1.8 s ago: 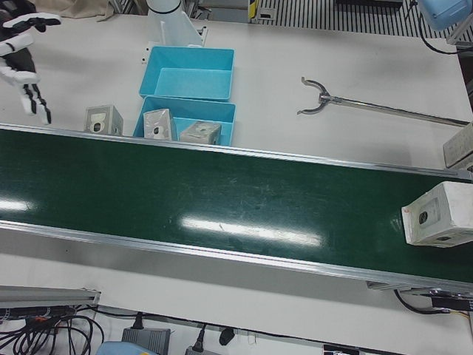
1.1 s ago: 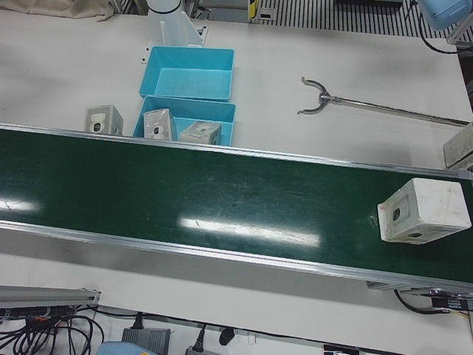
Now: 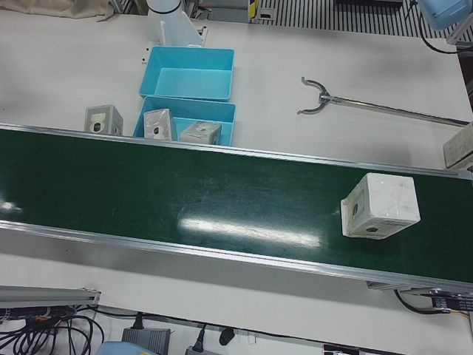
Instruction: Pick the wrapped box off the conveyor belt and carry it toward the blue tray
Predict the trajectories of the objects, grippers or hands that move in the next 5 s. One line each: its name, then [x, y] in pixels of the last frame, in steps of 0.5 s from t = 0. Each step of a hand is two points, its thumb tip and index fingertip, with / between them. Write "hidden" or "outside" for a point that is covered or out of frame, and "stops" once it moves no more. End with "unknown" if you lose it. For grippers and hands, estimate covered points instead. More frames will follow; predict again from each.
white plastic-wrapped box: [380, 206] [361, 204] [342, 202] [323, 199] [305, 197] [287, 195] [267, 193] [248, 191] [229, 188] [210, 187] [192, 185]

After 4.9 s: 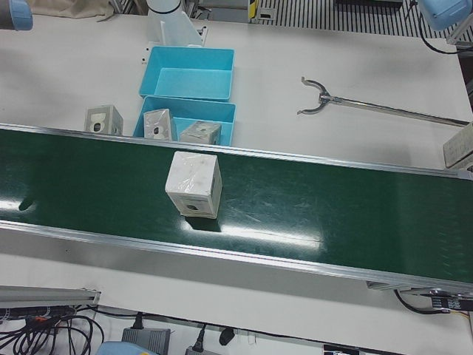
white plastic-wrapped box: [194, 185] [178, 183] [161, 181] [144, 179] [126, 177] [110, 175] [93, 173] [77, 171] [61, 169] [46, 167] [36, 162]
black and white robot hand: outside outside outside outside outside outside outside outside [14, 114]/[1, 176] [16, 119]/[7, 178] [18, 118]/[13, 178]

